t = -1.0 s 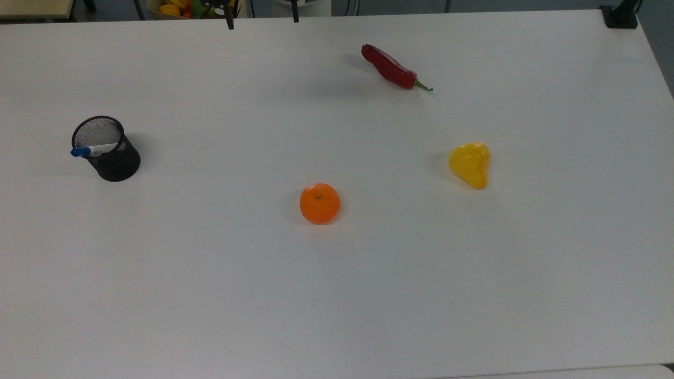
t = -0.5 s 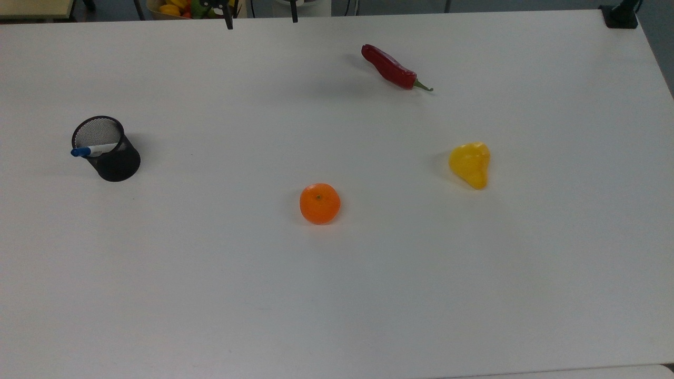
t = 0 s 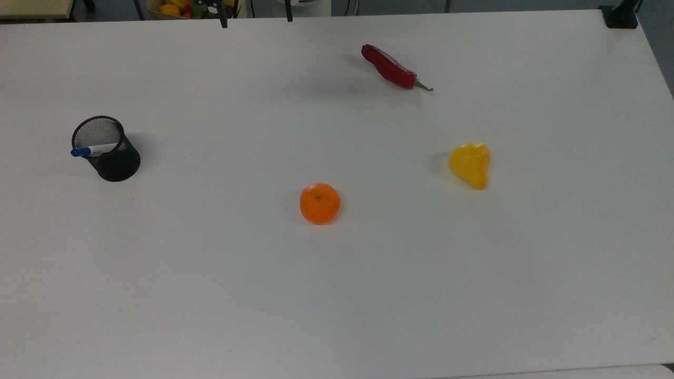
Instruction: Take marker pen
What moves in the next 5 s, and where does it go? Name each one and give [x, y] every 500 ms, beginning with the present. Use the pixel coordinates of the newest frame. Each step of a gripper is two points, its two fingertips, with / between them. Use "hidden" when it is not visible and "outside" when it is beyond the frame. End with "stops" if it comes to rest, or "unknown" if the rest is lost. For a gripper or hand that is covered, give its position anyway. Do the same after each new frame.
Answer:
white marker pen with blue cap: [99, 149] [99, 149] [99, 149] [99, 149] [99, 149] [99, 149] [99, 149] [98, 149] [97, 147] [79, 137] [38, 105]
gripper: [228, 27]/[288, 21] [211, 24]/[271, 20] [153, 31]/[216, 34] [71, 62]/[131, 75] [24, 90]/[76, 109] [41, 126]/[78, 141] [54, 146]/[84, 158] [67, 155]/[90, 164] [74, 159]/[83, 162] [53, 148]/[63, 152] outside/[10, 108]

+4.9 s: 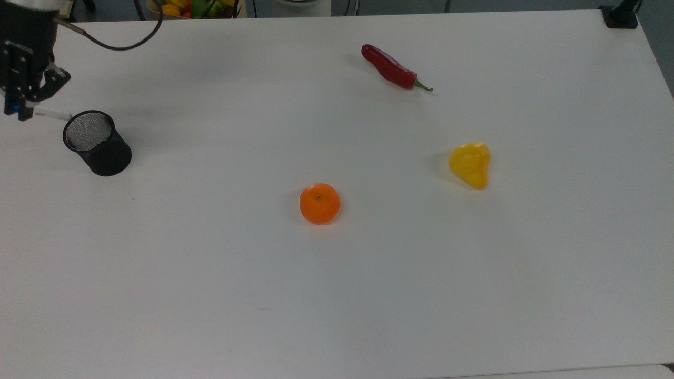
white marker pen with blue cap: [41, 113] [29, 82] [104, 77] [181, 82] [242, 103] [271, 122] [281, 138] [287, 149] [295, 152] stops
gripper: [12, 115]/[23, 120] outside/[2, 83] [80, 83]/[92, 86] [164, 95]/[175, 96] [235, 125]/[245, 125] [263, 148]/[272, 149] [275, 169]/[284, 169] [278, 175]/[289, 176] [264, 173]/[304, 174] [245, 130]/[294, 133] [214, 32]/[269, 37]

